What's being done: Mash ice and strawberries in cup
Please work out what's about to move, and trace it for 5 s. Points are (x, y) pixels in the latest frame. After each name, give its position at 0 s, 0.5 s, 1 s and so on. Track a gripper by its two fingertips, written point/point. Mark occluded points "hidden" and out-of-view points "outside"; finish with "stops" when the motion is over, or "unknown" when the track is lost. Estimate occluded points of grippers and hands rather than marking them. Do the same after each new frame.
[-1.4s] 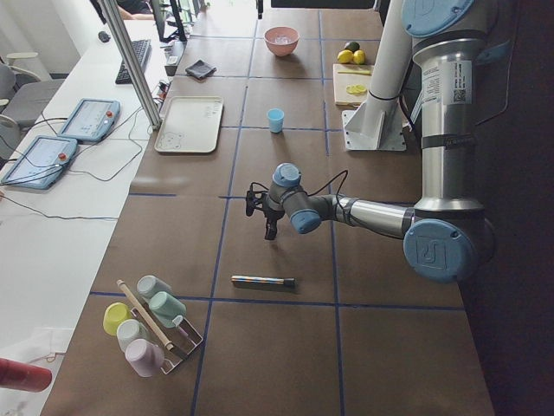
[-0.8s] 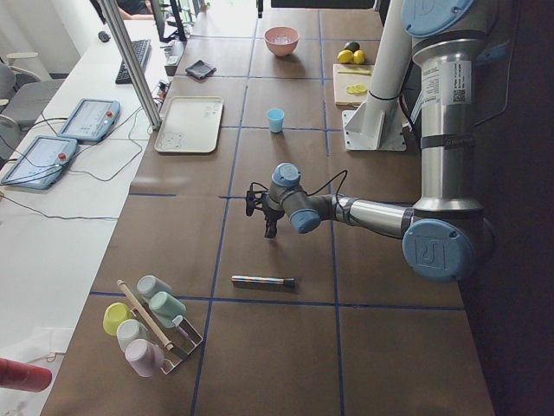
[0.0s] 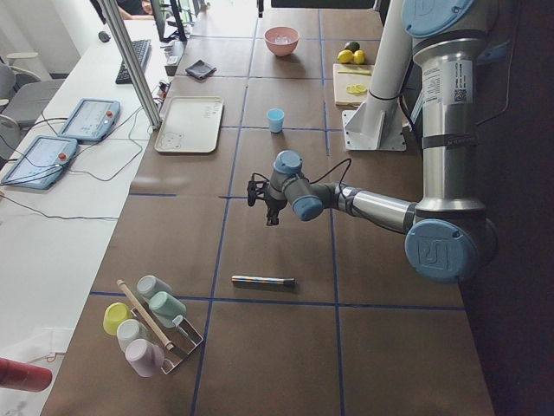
robot's left gripper: (270, 222)/(270, 215) (273, 168)/(272, 162) (272, 118)/(271, 113) (270, 105)/(269, 100) (270, 110)/(268, 104) (270, 113)/(269, 108) (272, 114)/(271, 109) (275, 114)/(273, 109) (276, 116)/(273, 105) (275, 120)/(273, 105) (262, 132)/(263, 117)
robot's right gripper: (260, 18)/(258, 9) (265, 14)/(263, 6) (271, 12)/(269, 5) (272, 9)/(270, 4) (272, 9)/(270, 3) (272, 9)/(270, 3) (271, 9)/(269, 3) (271, 9)/(269, 3) (271, 9)/(269, 3) (273, 9)/(271, 4) (275, 4)/outside

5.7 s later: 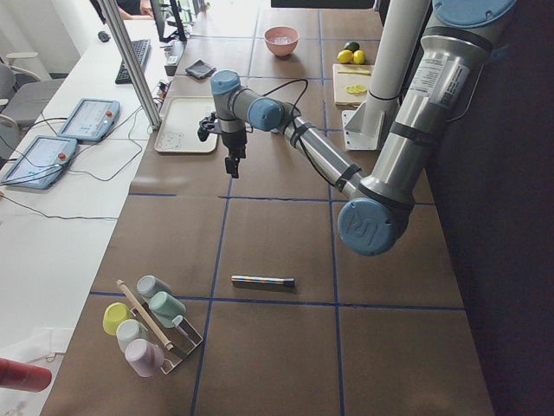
steel muddler with black tip: (263, 282) (263, 282) (263, 282) (263, 282) (263, 282) (263, 282) (263, 282) (263, 279) (262, 273) (253, 233) (241, 177)
robot's left gripper: (237, 178)/(243, 159) (235, 238)/(246, 216) (240, 282)/(247, 257) (247, 295)/(250, 269) (251, 293)/(254, 268) (250, 294)/(254, 270) (249, 294)/(252, 269) (249, 291)/(252, 273) (250, 283)/(251, 275) (240, 244)/(242, 237) (223, 175)/(227, 169)

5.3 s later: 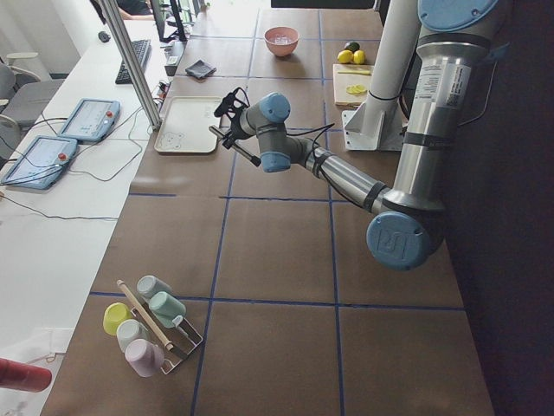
steel muddler with black tip: (235, 146) (250, 125) (265, 104) (277, 87) (277, 84) (276, 85) (276, 86) (275, 87) (270, 86) (267, 86) (266, 88)
robot's left gripper: (222, 142)/(226, 137) (231, 105)/(235, 100) (253, 89)/(256, 83) (267, 82)/(270, 77) (268, 78)/(271, 73) (267, 80)/(270, 75) (267, 80)/(270, 75) (266, 83)/(269, 78) (261, 83)/(264, 78) stops

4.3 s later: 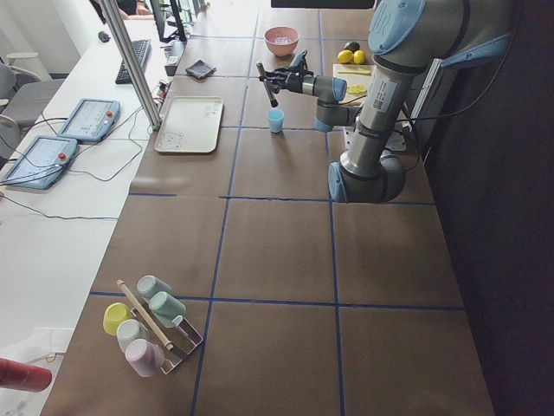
steel muddler with black tip: (267, 85) (267, 87) (266, 89) (267, 93) (269, 96) (270, 100) (271, 101) (271, 90) (271, 79) (267, 69) (263, 71)
robot's left gripper: (259, 79)/(262, 74) (258, 81)/(261, 76) (258, 83)/(260, 79) (260, 88)/(262, 83) (262, 90)/(265, 86) (262, 93)/(264, 89) (262, 95)/(264, 91) (261, 91)/(264, 87) (262, 73)/(265, 68) (261, 54)/(265, 49) (251, 60)/(256, 54)

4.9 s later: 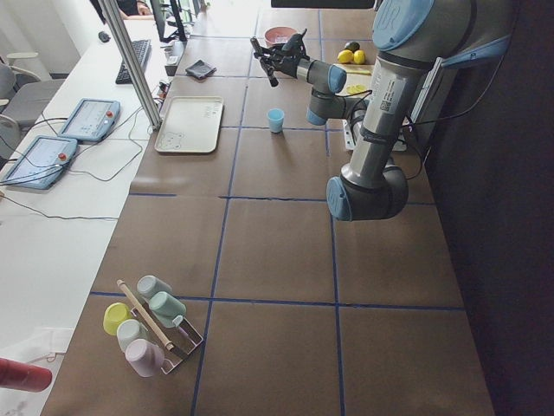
steel muddler with black tip: (264, 62) (259, 97) (254, 132) (252, 172) (254, 207) (257, 229) (257, 253) (256, 276) (259, 276) (262, 277) (264, 281)
robot's left gripper: (254, 55)/(258, 49) (243, 82)/(248, 76) (241, 125)/(244, 118) (238, 174)/(240, 166) (243, 209)/(243, 201) (244, 233)/(245, 225) (247, 261)/(248, 254) (244, 281)/(245, 273) (247, 282)/(248, 274) (250, 282)/(252, 274) (249, 289)/(254, 264)

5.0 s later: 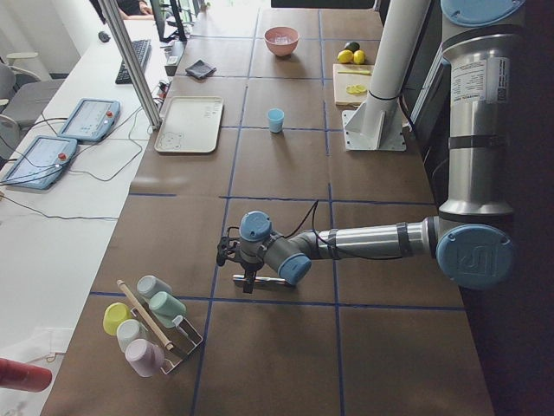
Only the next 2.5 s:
robot's left gripper: (249, 289)/(254, 264) (245, 288)/(252, 263) (241, 296)/(251, 268) (240, 301)/(248, 269) stops

